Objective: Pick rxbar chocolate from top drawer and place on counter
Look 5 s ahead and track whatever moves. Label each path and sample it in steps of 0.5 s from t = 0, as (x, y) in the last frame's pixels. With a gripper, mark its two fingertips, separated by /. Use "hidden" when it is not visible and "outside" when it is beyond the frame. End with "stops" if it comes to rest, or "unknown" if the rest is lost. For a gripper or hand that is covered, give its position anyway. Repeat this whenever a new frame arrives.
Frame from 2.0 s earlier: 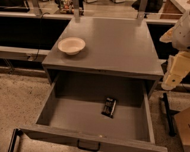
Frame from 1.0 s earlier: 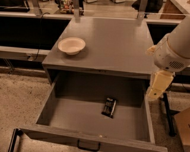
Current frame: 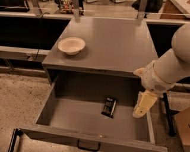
robot gripper with yellow fingers: (134, 73)/(136, 116) (126, 77)/(131, 121) (118, 87)/(121, 128) (110, 94)/(111, 133) (110, 91)/(109, 128) (109, 90)/(107, 125) (107, 91)/(105, 124) (108, 93)/(106, 122) (109, 96)/(106, 119) (109, 96)/(105, 114) (109, 97)/(105, 111)

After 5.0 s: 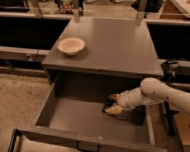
black rxbar chocolate bar: (110, 106) (110, 105) (113, 105) (122, 100) (134, 89) (139, 74) (135, 58) (125, 54) (118, 56) (119, 63) (119, 75)
robot gripper with yellow fingers: (109, 97)/(105, 111) (109, 96)/(106, 111) (110, 95)/(109, 112) (119, 89)/(118, 109) (130, 77)/(130, 99) (134, 62)/(135, 83) (130, 47)/(132, 66) (121, 43)/(122, 59) (116, 47)/(115, 61) (116, 49)/(117, 65) (116, 48)/(119, 70)

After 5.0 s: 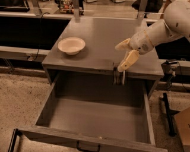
black rxbar chocolate bar: (119, 75) (124, 113) (125, 126) stops
robot gripper with yellow fingers: (116, 48)/(119, 70) (123, 41)/(125, 69) (126, 39)/(128, 69) (121, 50)/(128, 82) (120, 55)/(129, 88) (115, 56)/(125, 93) (113, 59)/(128, 105) (112, 72)/(130, 115) (110, 84)/(132, 124) (108, 96)/(134, 132) (107, 105)/(136, 139)

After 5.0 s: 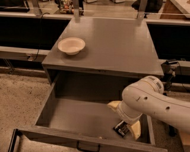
black rxbar chocolate bar: (125, 126) (125, 126) (125, 126) (125, 126) (125, 126) (125, 126) (124, 127) (122, 113) (124, 92) (124, 72) (125, 56)
robot gripper with yellow fingers: (107, 105)/(136, 139) (110, 108)/(140, 140) (111, 112)/(141, 141) (112, 114)/(141, 141) (113, 118)/(137, 140) (114, 118)/(134, 138) (117, 121)/(128, 133) (116, 107)/(126, 120) (118, 87)/(129, 100) (120, 66)/(130, 79) (121, 50)/(128, 62)

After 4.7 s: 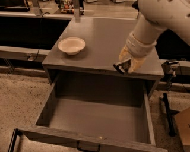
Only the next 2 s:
black rxbar chocolate bar: (124, 65) (125, 51) (123, 50) (121, 54) (121, 55)
robot gripper with yellow fingers: (120, 59)/(130, 72) (122, 45)/(127, 56) (121, 45)/(123, 54) (121, 48)/(120, 58) (122, 46)/(120, 62)

